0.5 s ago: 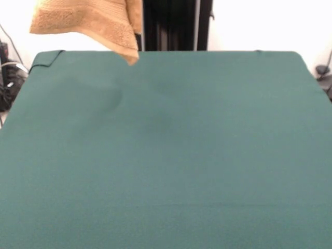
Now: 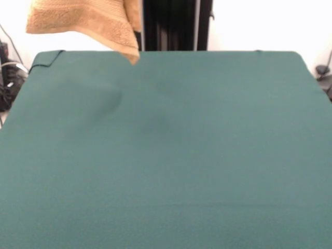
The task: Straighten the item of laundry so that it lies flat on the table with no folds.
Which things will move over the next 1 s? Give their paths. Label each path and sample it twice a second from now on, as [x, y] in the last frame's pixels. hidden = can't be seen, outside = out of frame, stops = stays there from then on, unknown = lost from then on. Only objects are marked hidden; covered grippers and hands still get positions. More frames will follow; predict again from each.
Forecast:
orange towel: [90, 19] [75, 19] [71, 19]

